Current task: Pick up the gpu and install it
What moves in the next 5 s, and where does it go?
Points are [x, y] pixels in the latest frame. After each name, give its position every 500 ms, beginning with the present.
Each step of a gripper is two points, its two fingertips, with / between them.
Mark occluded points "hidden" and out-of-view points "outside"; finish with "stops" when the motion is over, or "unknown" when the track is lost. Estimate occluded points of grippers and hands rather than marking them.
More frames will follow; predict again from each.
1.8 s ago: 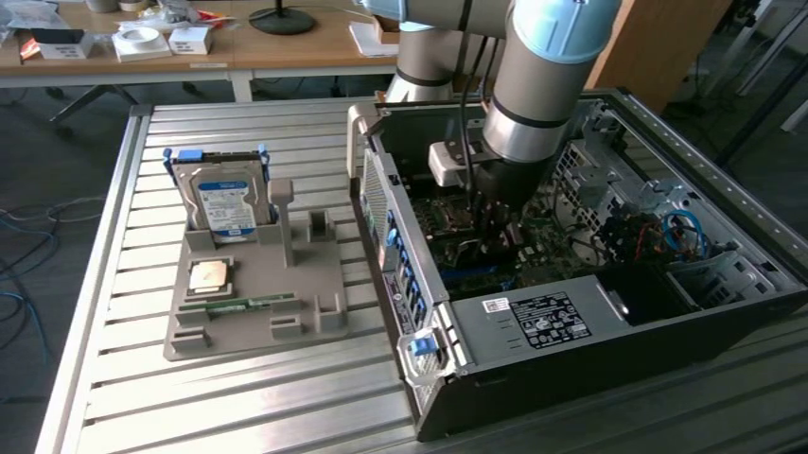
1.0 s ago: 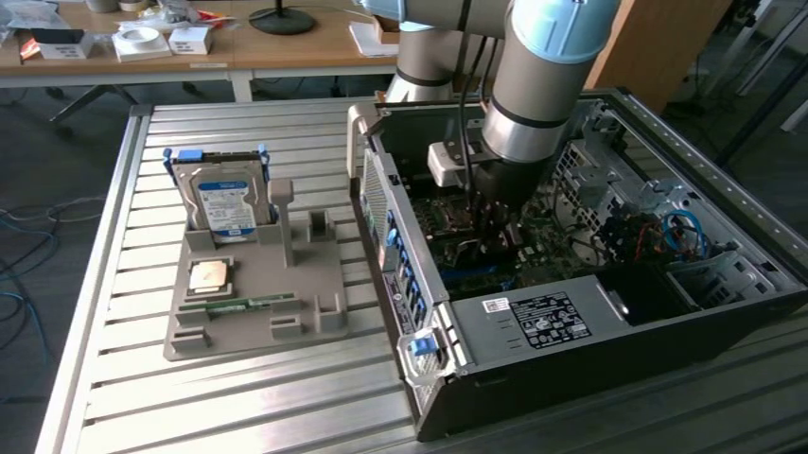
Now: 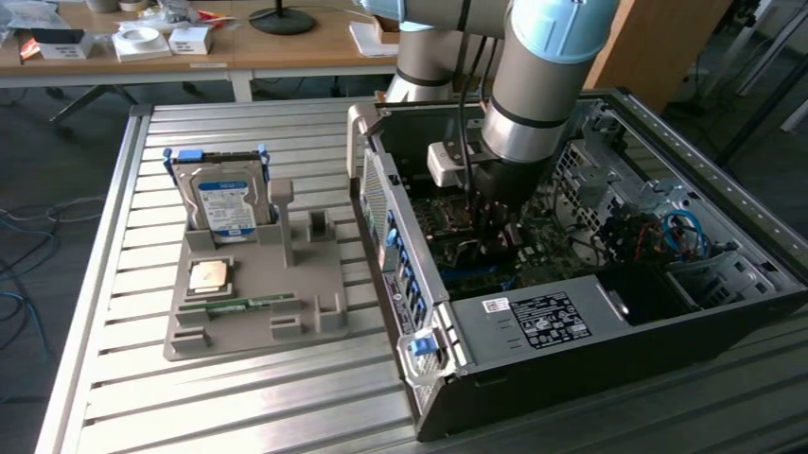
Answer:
gripper: [476, 247]/[480, 257] [475, 245]/[481, 259] [476, 241]/[483, 256] [478, 234]/[485, 248] [480, 228]/[487, 243] [482, 225]/[489, 239] [483, 221]/[490, 235] [484, 217]/[491, 231] [486, 212]/[493, 227] [487, 209]/[494, 223] [488, 206]/[495, 220]

